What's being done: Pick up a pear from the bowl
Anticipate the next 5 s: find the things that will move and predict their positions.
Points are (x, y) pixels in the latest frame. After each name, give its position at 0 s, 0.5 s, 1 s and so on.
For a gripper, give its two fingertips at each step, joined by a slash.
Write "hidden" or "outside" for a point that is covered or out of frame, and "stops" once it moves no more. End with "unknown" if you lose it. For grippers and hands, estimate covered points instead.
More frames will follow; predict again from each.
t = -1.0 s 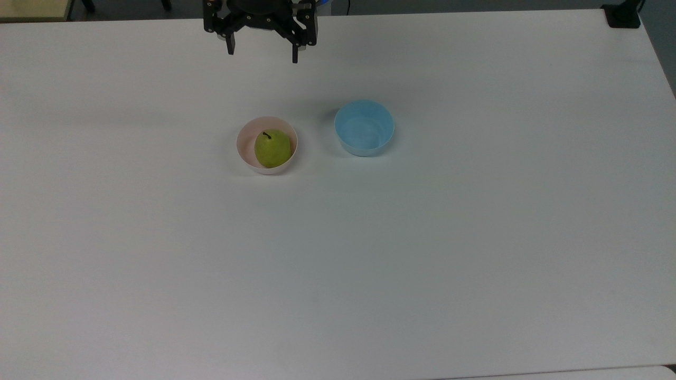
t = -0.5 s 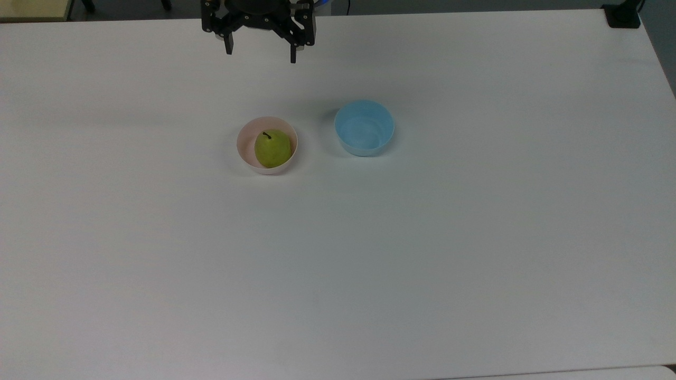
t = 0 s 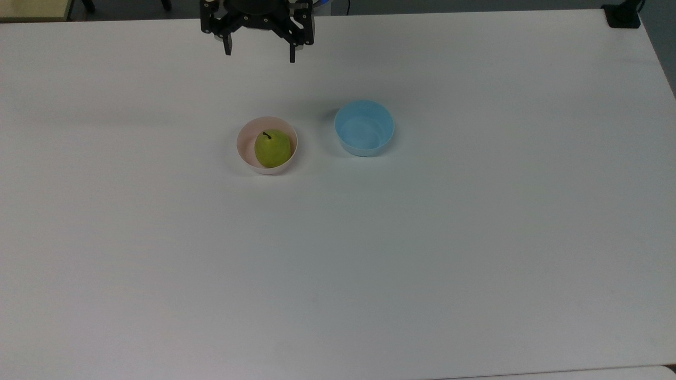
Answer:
green pear: (272, 149) (272, 149) (272, 149) (272, 149) (272, 149) (274, 149) (272, 145) (267, 117) (218, 96) (167, 116) (161, 142)
black robot gripper: (228, 55)/(292, 62) (214, 71)/(276, 67) (223, 100)/(278, 91) (235, 130)/(284, 119) (248, 145)/(292, 133) (255, 154)/(293, 143) (255, 150)/(289, 140) (248, 119)/(285, 110) (196, 97)/(239, 91) (146, 115)/(189, 112) (140, 141)/(180, 138)

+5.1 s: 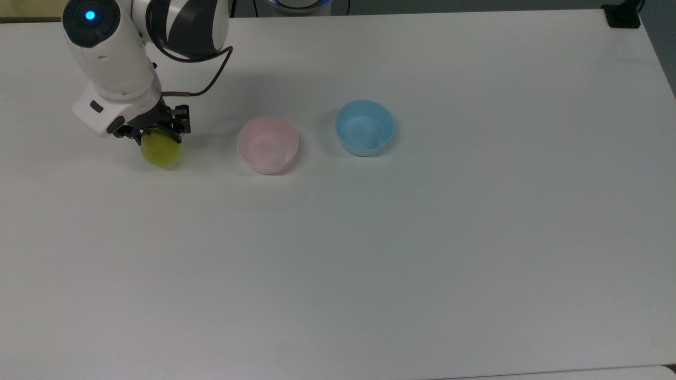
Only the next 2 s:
black robot gripper: (139, 145)/(180, 142) (137, 147)/(182, 144) (158, 136)/(214, 136) (212, 98)/(272, 102) (233, 65)/(296, 72)

